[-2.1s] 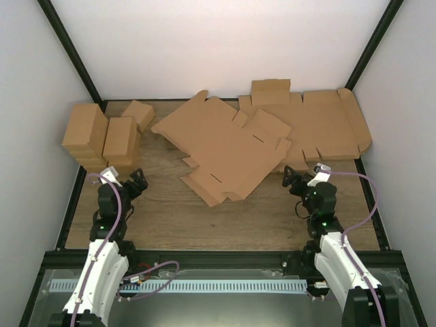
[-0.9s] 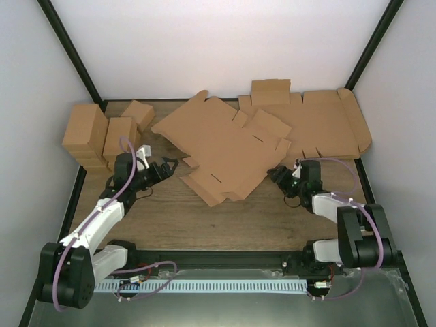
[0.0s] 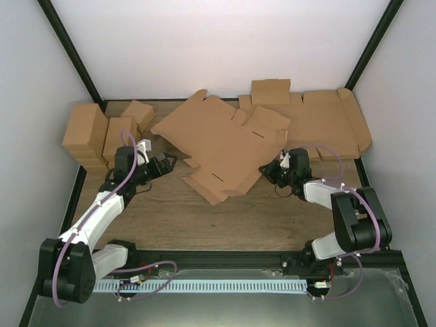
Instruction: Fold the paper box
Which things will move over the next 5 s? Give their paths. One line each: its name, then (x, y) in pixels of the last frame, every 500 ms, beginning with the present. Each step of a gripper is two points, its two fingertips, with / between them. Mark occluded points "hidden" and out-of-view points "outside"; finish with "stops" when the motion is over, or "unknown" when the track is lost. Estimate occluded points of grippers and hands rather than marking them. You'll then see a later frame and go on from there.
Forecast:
brown cardboard box blank: (222, 144) (242, 127) (255, 117) (249, 108) (231, 102) (205, 116) (212, 131) (212, 138) (205, 144) (196, 152) (195, 166)
robot's left gripper: (160, 164)/(177, 157) (159, 158)/(176, 152) (154, 144)/(173, 139) (143, 124)/(164, 122) (118, 108)/(143, 112) (125, 110)/(149, 115) (141, 121)/(163, 122) (146, 129)/(169, 125) (140, 121)/(164, 117) (146, 163)/(167, 158) (151, 180)/(170, 171)
robot's right gripper: (260, 169)/(260, 169) (276, 155)/(276, 155) (279, 148)/(279, 148) (275, 132)/(275, 132) (261, 122)/(261, 122) (260, 124)/(260, 124) (265, 125)/(265, 125) (263, 120)/(263, 120) (251, 113)/(251, 113) (234, 118)/(234, 117) (208, 124)/(209, 122)

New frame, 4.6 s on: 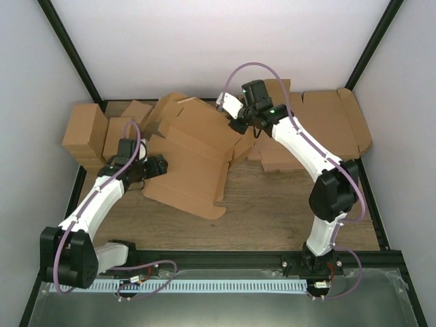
brown cardboard box blank: (194, 155) (196, 171) (202, 185) (206, 191) (205, 188) (203, 184) (202, 182) (202, 182) (207, 181) stops
robot's left gripper: (148, 169)/(167, 163) (139, 175)/(160, 164) (109, 148)/(135, 141) (144, 134)/(168, 137) (162, 144)/(183, 145) (172, 134)/(190, 136) (178, 133)/(194, 134) (184, 130)/(194, 135) (181, 132)/(186, 134) (183, 141)/(188, 144) (169, 130)/(187, 138)
robot's right gripper: (226, 118)/(227, 117) (205, 127)/(205, 125) (202, 141)/(202, 139) (203, 153)/(203, 148) (204, 155)/(207, 144) (213, 162)/(230, 139) (243, 163)/(265, 156) (244, 166)/(263, 162) (245, 179)/(253, 177) (250, 177)/(251, 177) (256, 178)/(257, 178)

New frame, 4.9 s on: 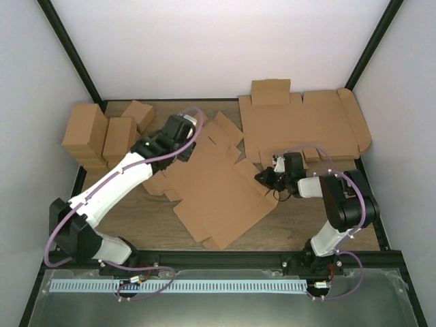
brown cardboard box blank: (210, 181) (209, 182) (209, 182) (210, 182) (214, 184) (217, 186) (217, 187) (218, 187) (220, 189) stops
robot's left gripper: (170, 135)/(188, 143) (165, 123)/(184, 127) (167, 125)/(186, 128) (165, 132)/(183, 132) (175, 137)/(185, 135) (179, 135)/(187, 134) (169, 132)/(188, 132) (166, 140)/(183, 137) (174, 146)/(183, 144) (178, 145)/(185, 143) (180, 150)/(188, 151)
robot's right gripper: (256, 177)/(256, 177) (260, 183)/(261, 183) (263, 185)/(263, 185) stops

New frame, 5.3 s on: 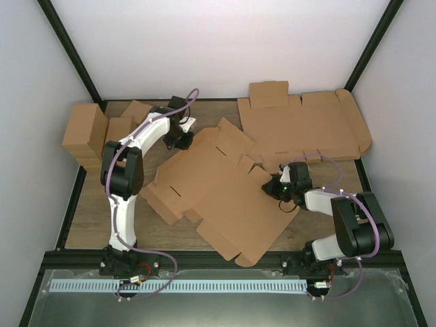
brown cardboard box blank: (221, 191) (221, 189) (213, 191) (209, 194) (208, 197) (209, 198) (208, 200) stops
robot's left gripper: (185, 147)/(186, 147) (187, 143)/(188, 143) (183, 145)/(183, 145) (182, 146)/(182, 147) (192, 150)/(192, 150) (195, 151)/(195, 151) (197, 155)/(197, 155) (200, 158)/(200, 158) stops
robot's right gripper: (263, 187)/(263, 187) (262, 186)/(263, 186) (264, 179)/(264, 179) (258, 181)/(258, 182) (250, 185)/(253, 185) (248, 188)/(251, 189) (252, 192)/(252, 192) (250, 195)/(250, 195) (253, 184)/(253, 184) (266, 157)/(266, 157) (261, 159)/(275, 157)

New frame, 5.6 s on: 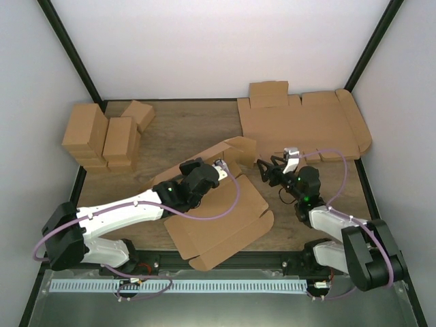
brown cardboard box blank: (208, 202) (208, 202) (208, 202) (208, 202) (208, 202) (208, 203) (208, 205) (210, 206) (216, 200) stops
robot's left gripper: (200, 159)/(200, 159) (200, 159)/(200, 159) (201, 160)/(201, 160) (201, 160)/(201, 160) (201, 160)/(201, 160) (201, 160)/(201, 160) (200, 160)/(200, 160) (201, 159)/(201, 159) (198, 151)/(198, 152) stops
robot's right gripper: (258, 160)/(271, 157) (255, 160)/(267, 156) (250, 157)/(258, 154) (244, 153)/(256, 148) (245, 155)/(252, 151) (243, 155)/(246, 153) (247, 157)/(247, 157) (245, 160)/(245, 160) (238, 146)/(238, 146) (233, 140)/(233, 140) (233, 149)/(233, 149)

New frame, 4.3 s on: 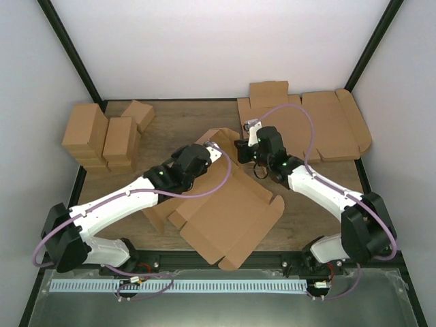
brown cardboard box blank: (215, 200) (214, 200) (221, 204) stops
robot's left gripper: (195, 149)/(195, 149) (192, 148)/(192, 148) (204, 156)/(204, 157) (210, 164)/(211, 167) (217, 154)/(231, 174) (188, 128)/(209, 136) (199, 153)/(210, 155) (204, 157)/(210, 159) stops
robot's right gripper: (235, 142)/(235, 142) (228, 144)/(228, 144) (239, 155)/(239, 155) (244, 163)/(244, 163) (245, 163)/(246, 163) (245, 163)/(245, 163) (244, 164)/(244, 164) (240, 166)/(241, 165) (234, 173)/(240, 170) (231, 175)/(239, 169) (239, 171)/(252, 163)

